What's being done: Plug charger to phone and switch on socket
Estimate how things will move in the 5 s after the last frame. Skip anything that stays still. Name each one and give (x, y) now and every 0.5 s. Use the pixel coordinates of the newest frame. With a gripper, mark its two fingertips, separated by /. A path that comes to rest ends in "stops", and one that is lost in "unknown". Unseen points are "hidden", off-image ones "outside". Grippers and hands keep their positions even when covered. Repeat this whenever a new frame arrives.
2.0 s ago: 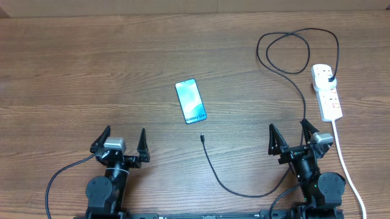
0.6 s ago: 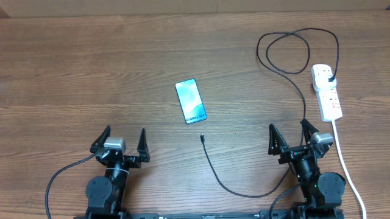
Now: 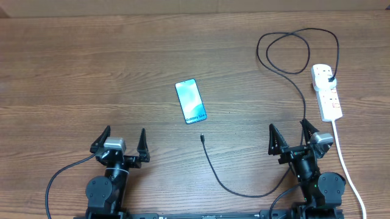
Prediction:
robot's left gripper: (111, 128)/(143, 130) (111, 128)/(143, 130) (120, 126)/(151, 133) (123, 123)/(155, 133) (116, 107)/(151, 120) (122, 68)/(157, 71) (160, 87)/(190, 88) (177, 99)/(185, 98) (181, 95)/(181, 95) (183, 92)/(184, 92) (190, 89)/(190, 89)

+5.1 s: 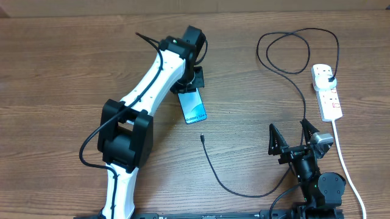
robot's left gripper: (191, 91)/(191, 91) (191, 98)/(191, 98) (189, 100)/(189, 100) (189, 97)/(190, 97) (183, 109)/(185, 109) (183, 118)/(189, 117) (174, 119)/(200, 115) (177, 106)/(203, 102) (176, 104)/(201, 99) stops

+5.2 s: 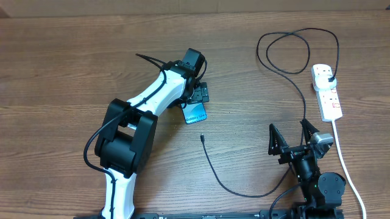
blue-screen Galaxy smartphone: (191, 101) (188, 104) (185, 106) (185, 106) (185, 106) (185, 106) (185, 107) (184, 108) (184, 108) (184, 111) (183, 113)
robot's left gripper: (175, 103)/(201, 99) (171, 112)/(197, 108) (173, 107)/(199, 102) (173, 107)/(199, 102) (171, 115)/(197, 111) (172, 111)/(198, 107) (172, 107)/(198, 103) (172, 107)/(198, 103) (174, 110)/(194, 107) (171, 113)/(197, 110) (171, 112)/(197, 109)

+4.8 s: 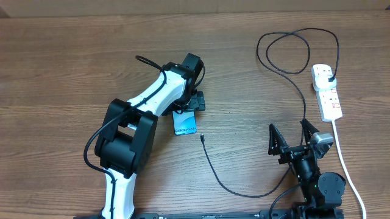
robot's right gripper: (273, 125)/(302, 120) (273, 125)/(302, 120) (273, 125)/(302, 120) (273, 125)/(302, 120) (273, 125)/(302, 120) (273, 125)/(302, 120) (273, 125)/(302, 120) (273, 125)/(302, 120) (279, 123)/(308, 119) (291, 94)/(323, 97) (260, 92)/(277, 95)

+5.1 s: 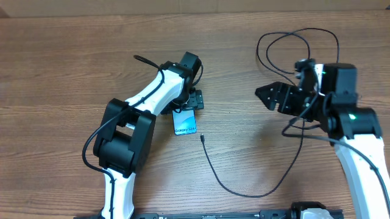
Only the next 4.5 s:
robot's right gripper: (257, 93)/(273, 97) (233, 102)/(251, 106) (219, 111)/(239, 114) (206, 116)/(227, 120) (206, 115)/(227, 120) (207, 116)/(227, 124) stops

